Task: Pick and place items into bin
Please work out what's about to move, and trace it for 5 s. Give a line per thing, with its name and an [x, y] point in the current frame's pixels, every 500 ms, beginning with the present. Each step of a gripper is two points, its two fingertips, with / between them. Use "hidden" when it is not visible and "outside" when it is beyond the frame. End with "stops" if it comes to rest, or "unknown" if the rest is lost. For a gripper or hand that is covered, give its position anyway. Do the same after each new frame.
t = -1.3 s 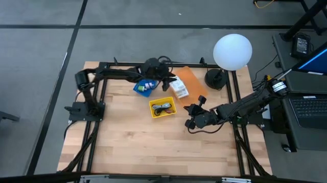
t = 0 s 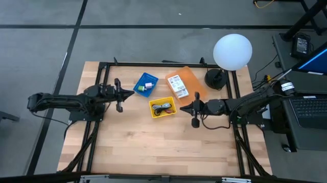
robot's right gripper: [180, 109]/[180, 109] [181, 102]/[181, 102] [186, 103]/[186, 103] [197, 99]/[197, 99] [202, 100]/[202, 100] [202, 99]/[202, 99] [202, 99]/[202, 99] [203, 101]/[203, 101] [205, 105]/[205, 105] stops

